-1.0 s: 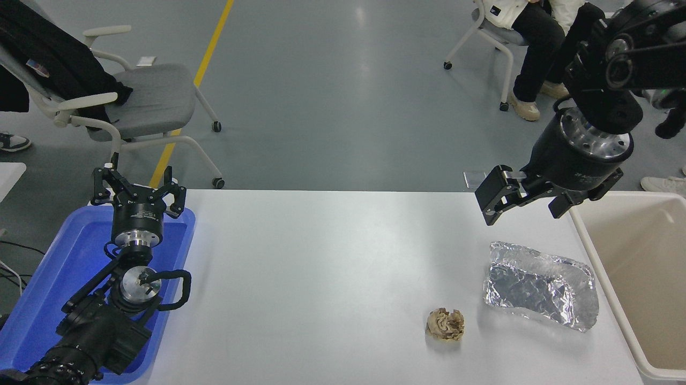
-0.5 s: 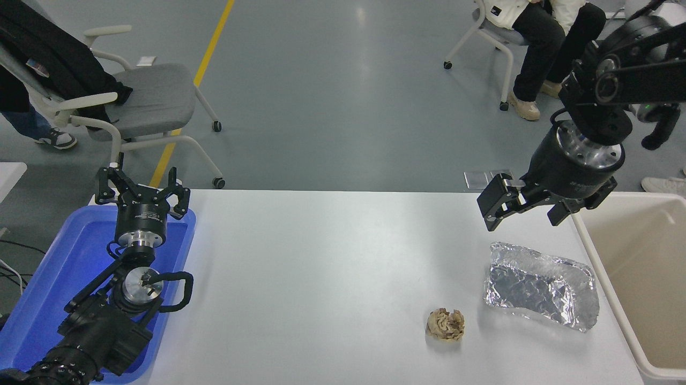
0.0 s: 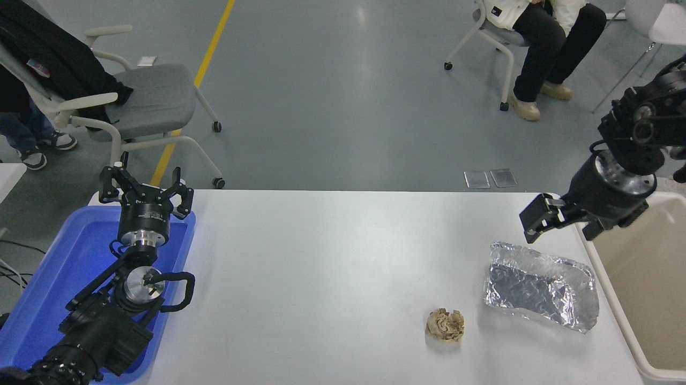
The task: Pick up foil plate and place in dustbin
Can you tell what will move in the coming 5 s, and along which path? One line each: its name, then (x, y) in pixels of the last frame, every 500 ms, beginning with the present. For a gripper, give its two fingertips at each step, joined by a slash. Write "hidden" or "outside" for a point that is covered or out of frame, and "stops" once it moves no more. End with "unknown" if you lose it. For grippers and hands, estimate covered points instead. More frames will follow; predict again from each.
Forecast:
silver foil tray: (540, 286) (540, 286) (540, 286) (542, 283) (546, 276) (577, 231) (628, 169) (667, 163) hidden (675, 229) hidden
robot's right gripper: (530, 238)/(585, 235) (589, 262)/(643, 266) (590, 290)/(642, 297) (595, 312)/(598, 312) (590, 304)/(590, 304) (629, 243)/(629, 243) outside outside outside outside outside

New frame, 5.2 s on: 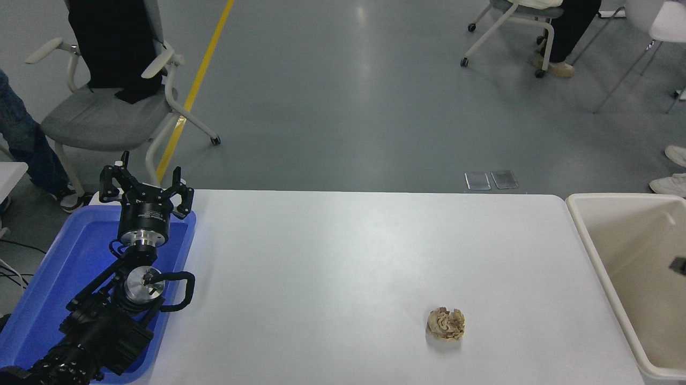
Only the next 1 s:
robot's right gripper: (683, 272)/outside (633, 223)/(684, 241) (547, 205)/(603, 207)

